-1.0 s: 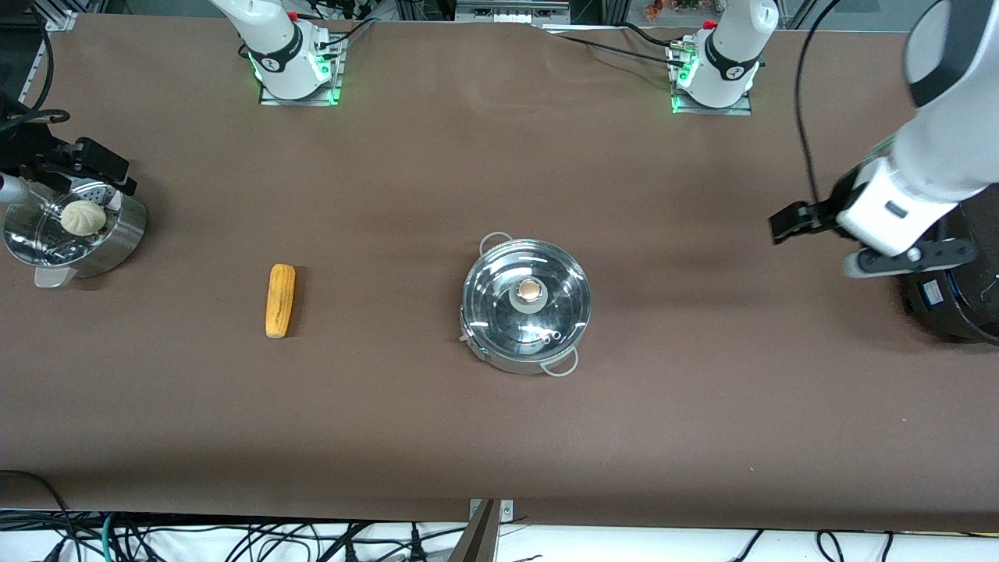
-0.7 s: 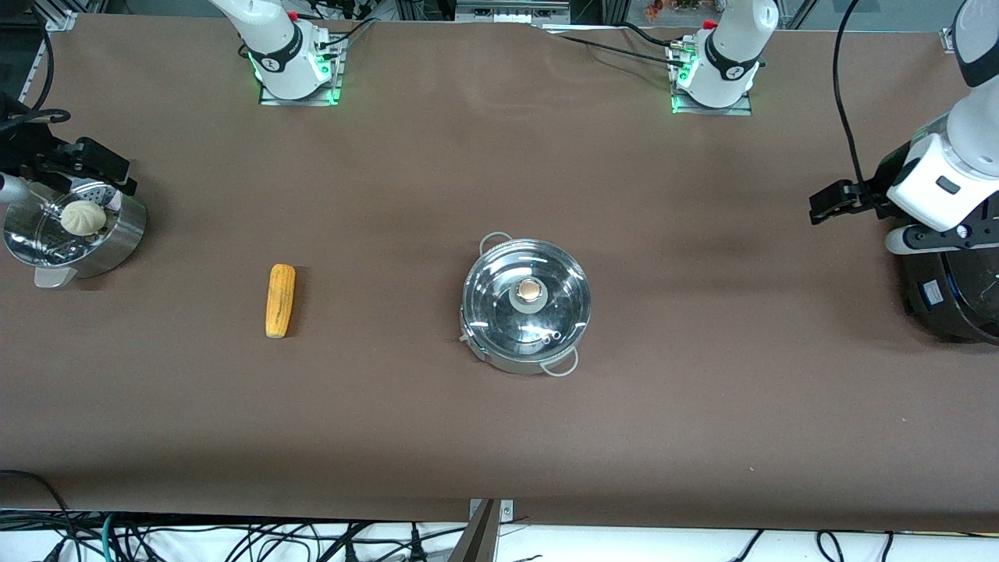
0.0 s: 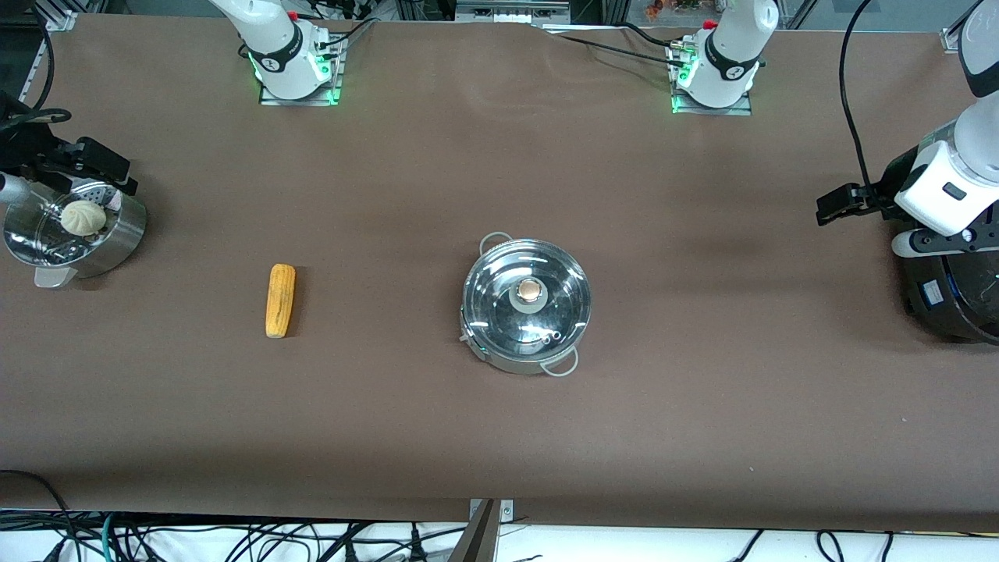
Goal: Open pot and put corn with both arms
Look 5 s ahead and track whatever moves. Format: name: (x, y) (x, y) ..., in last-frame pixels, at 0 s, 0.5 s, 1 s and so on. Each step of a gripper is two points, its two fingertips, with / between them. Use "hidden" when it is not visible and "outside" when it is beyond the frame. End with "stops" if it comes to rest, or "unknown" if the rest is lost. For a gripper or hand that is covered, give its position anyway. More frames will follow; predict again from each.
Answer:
yellow corn cob: (279, 300) (279, 300) (279, 300) (279, 300) (279, 300) (279, 300) (278, 300) (271, 298) (263, 297) (284, 294) (351, 283)
robot's left gripper: (820, 219)/(881, 213) (821, 218)/(881, 213) (826, 218)/(885, 213) (817, 220)/(876, 216) (643, 248)/(695, 244) (520, 270)/(568, 258) (504, 277)/(548, 263) (506, 286)/(547, 272) (510, 291)/(543, 279) (516, 305)/(549, 292) (510, 300)/(540, 289)
robot's right gripper: (72, 189)/(132, 190) (72, 189)/(132, 190) (72, 189)/(132, 190) (139, 215)/(193, 216) (226, 278)/(270, 281) (250, 295)/(290, 299) (266, 295)/(291, 297) (266, 300)/(285, 301) (254, 295)/(269, 295) (276, 288)/(293, 288) (350, 274)/(367, 277)

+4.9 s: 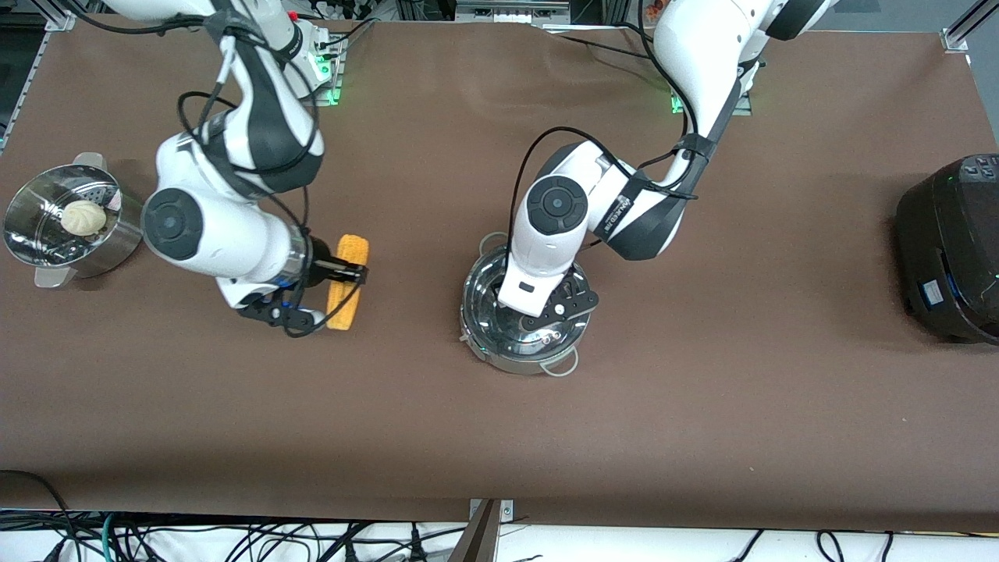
yellow corn cob: (347, 283) (377, 286) (385, 285) (432, 268) (510, 265) (534, 279) (531, 294) (531, 304) (545, 312) stops
glass pot lid with knob: (528, 298) (530, 298) (555, 292) (667, 289) (751, 281) (752, 280) (736, 283) stops
robot's left gripper: (512, 302)/(542, 290) (513, 294)/(537, 285) (525, 288)/(549, 278) (662, 277)/(693, 271) (762, 275)/(789, 272) (738, 266)/(761, 263) (729, 277)/(750, 276) (737, 278)/(780, 275) (807, 246)/(863, 240) (835, 228)/(897, 221) (836, 226)/(897, 219)
robot's right gripper: (343, 275)/(359, 278) (373, 278)/(389, 283) (383, 277)/(399, 282) (420, 263)/(436, 268) (521, 258)/(536, 262) (535, 276)/(549, 280) (524, 293)/(537, 297) (524, 293)/(545, 299) (508, 290)/(547, 298) (424, 291)/(471, 298) (261, 274)/(314, 275)

